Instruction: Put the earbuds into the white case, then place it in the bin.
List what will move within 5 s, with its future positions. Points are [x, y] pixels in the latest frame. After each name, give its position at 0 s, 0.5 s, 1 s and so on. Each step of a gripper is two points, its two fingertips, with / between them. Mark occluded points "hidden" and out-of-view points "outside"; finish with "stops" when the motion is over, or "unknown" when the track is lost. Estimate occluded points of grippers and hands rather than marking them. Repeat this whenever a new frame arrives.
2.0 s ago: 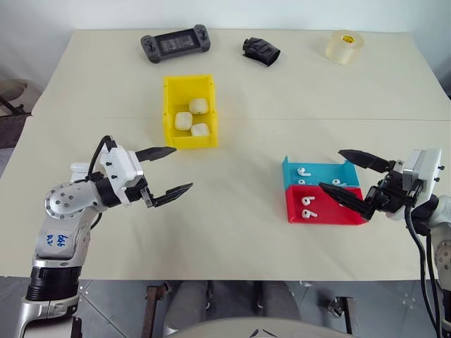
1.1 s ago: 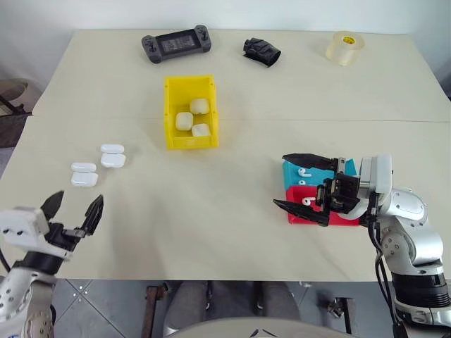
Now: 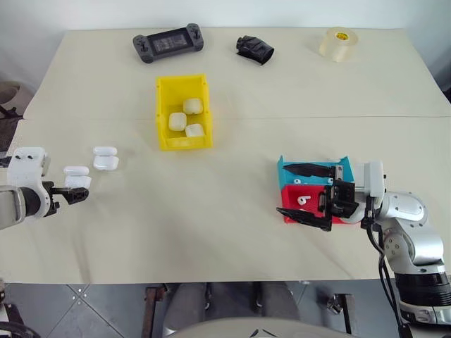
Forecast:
white earbud charging case: [78, 177] [78, 177] [77, 177] [99, 158] [197, 182] [264, 200] [265, 195] [265, 193] [265, 192] stops
left gripper: [56, 177]/[89, 192] [76, 173]/[96, 186] [75, 175]/[93, 186] [94, 159]/[116, 170] [192, 175]/[209, 201] [259, 186]/[270, 223] [260, 182]/[271, 217] [260, 181]/[272, 214] [260, 180]/[272, 213] [261, 178]/[274, 212] [262, 177]/[275, 211]
right gripper: [283, 167]/[276, 209] [282, 165]/[273, 208] [280, 164]/[271, 207] [292, 163]/[282, 204] [335, 160]/[321, 199] [405, 184]/[384, 220] [353, 196]/[336, 231] [322, 201]/[308, 231] [311, 208]/[300, 227] [307, 214]/[300, 224] [305, 216]/[299, 224]

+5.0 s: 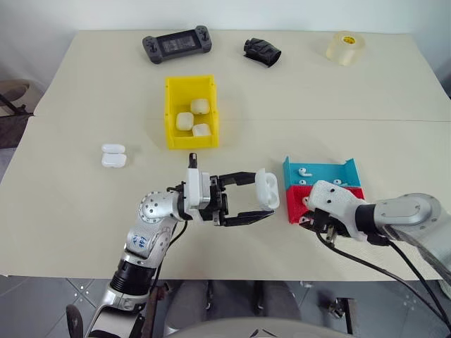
white earbud charging case: [267, 189] [257, 190] [257, 187] [260, 182] [259, 180] [259, 179] [259, 181] [259, 180] [256, 176] [252, 184] [249, 192]
white earbud: [306, 220] [304, 171] [270, 162] [273, 158] [268, 163] [266, 163] [264, 166] [264, 172] [261, 168] [256, 176] [255, 184]
left gripper: [262, 177]/[275, 211] [254, 180]/[266, 215] [254, 177]/[264, 212] [256, 172]/[267, 207] [256, 171]/[267, 205] [255, 170]/[266, 203] [256, 173]/[266, 206] [256, 171]/[266, 204] [253, 167]/[265, 200] [249, 175]/[261, 208] [247, 182]/[259, 215]
right gripper: [305, 216]/[299, 224] [306, 165]/[299, 177] [271, 153]/[262, 165] [275, 150]/[266, 161] [270, 155]/[262, 165] [268, 154]/[259, 165] [266, 158]/[258, 168] [270, 151]/[255, 182] [329, 160]/[307, 195] [383, 183]/[361, 214] [340, 142]/[324, 169]

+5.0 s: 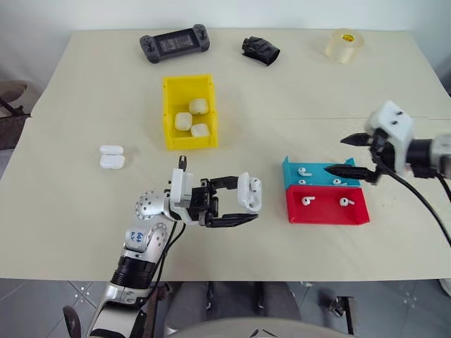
white earbud charging case: [249, 192] [249, 193] [249, 193] [248, 191] [247, 191] [248, 189] [251, 182] [259, 169] [262, 167] [261, 167] [262, 171]
white earbud: [255, 184] [254, 185] [254, 185] [253, 184] [252, 183] [253, 181] [256, 173] [264, 162] [268, 160] [268, 159] [267, 163]
white earbud: [304, 173] [304, 172] [304, 171] [304, 170] [304, 170] [305, 162] [304, 143] [288, 139] [271, 164] [271, 172] [268, 177]
left gripper: [247, 182]/[259, 215] [247, 183]/[259, 216] [246, 183]/[257, 216] [245, 181]/[257, 214] [245, 181]/[256, 213] [245, 179]/[257, 211] [247, 172]/[260, 204] [255, 162]/[268, 193] [259, 160]/[271, 191] [258, 160]/[270, 191] [258, 162]/[268, 193]
right gripper: [340, 142]/[324, 169] [307, 150]/[295, 175] [305, 157]/[298, 173] [303, 160]/[298, 173] [303, 163]/[299, 174] [304, 157]/[299, 166] [304, 138]/[298, 148] [291, 132]/[281, 142] [273, 157]/[265, 167] [275, 165]/[266, 176] [279, 168]/[271, 181]

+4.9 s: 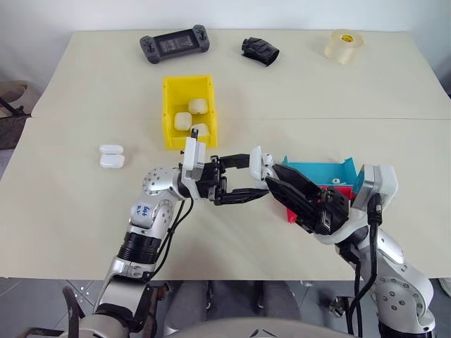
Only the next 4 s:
white earbud charging case: [261, 168] [263, 183] [265, 185] [264, 183] [253, 163] [211, 99] [187, 91] [182, 103] [183, 104]
white earbud: [267, 160] [267, 176] hidden hidden hidden hidden hidden hidden hidden
white earbud: [268, 173] [266, 190] hidden hidden hidden hidden hidden hidden hidden
left gripper: [258, 160]/[269, 191] [260, 172]/[265, 204] [263, 171]/[266, 201] [263, 169]/[265, 199] [250, 150]/[255, 177] [203, 92]/[220, 114] [181, 75]/[207, 95] [176, 123]/[194, 152] [162, 154]/[175, 189]
right gripper: [273, 165]/[266, 179] [306, 177]/[292, 192] [276, 170]/[270, 178] [268, 176]/[265, 180] [301, 180]/[295, 186] [327, 165]/[306, 189] [333, 157]/[307, 185] [330, 156]/[307, 186] [330, 158]/[311, 192]

